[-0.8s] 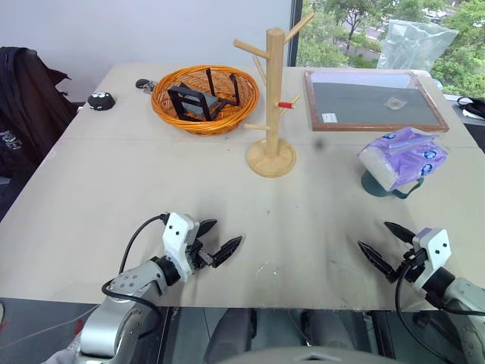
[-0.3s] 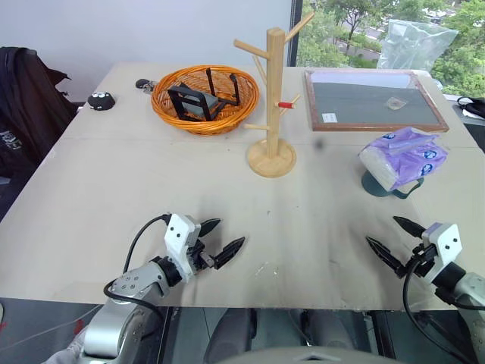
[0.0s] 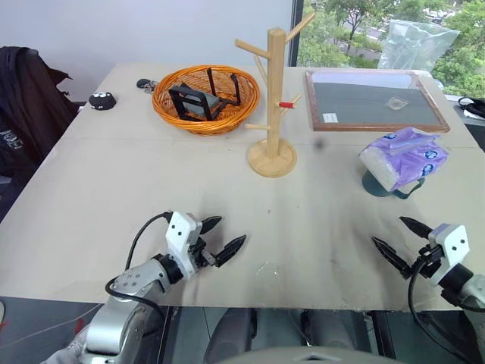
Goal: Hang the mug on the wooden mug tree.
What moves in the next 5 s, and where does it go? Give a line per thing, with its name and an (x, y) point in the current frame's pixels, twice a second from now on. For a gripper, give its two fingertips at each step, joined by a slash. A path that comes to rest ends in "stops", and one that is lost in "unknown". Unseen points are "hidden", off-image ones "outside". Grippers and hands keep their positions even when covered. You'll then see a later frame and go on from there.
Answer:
purple tissue pack: (402, 157) (402, 157) (405, 151) (435, 167) (477, 222) (476, 259) (476, 259) (476, 259) (476, 259) hidden hidden
teal mug with yellow interior: (391, 171) (391, 171) (391, 171) (391, 171) (391, 171) (391, 171) (391, 171) (392, 175) (366, 167) (305, 136) (275, 129)
left gripper: (223, 217)/(246, 234) (263, 184)/(282, 216) (268, 176)/(287, 210) (281, 178)/(297, 216) (296, 191)/(304, 233) (294, 186)/(304, 225) (289, 168)/(308, 202) (286, 164)/(308, 197) (265, 160)/(290, 189) (217, 149)/(247, 172) (200, 147)/(231, 167)
right gripper: (371, 236)/(399, 217) (399, 170)/(443, 140) (390, 164)/(413, 151) (421, 175)/(431, 173) (464, 208)/(483, 209) (425, 206)/(464, 207) (400, 186)/(429, 184) (406, 184)/(419, 180) (387, 166)/(394, 162) (329, 125)/(333, 119) (295, 110)/(298, 103)

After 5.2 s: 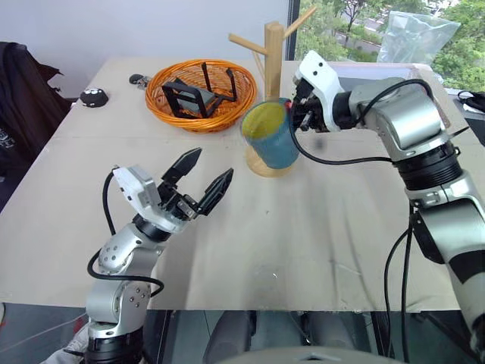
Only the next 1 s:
teal mug with yellow interior: (272, 133) (293, 134) (271, 137)
left gripper: (202, 148)/(233, 168) (204, 145)/(235, 167) (216, 195)/(242, 215)
right gripper: (288, 111)/(292, 103) (304, 98)/(317, 76) (343, 217)/(355, 197)

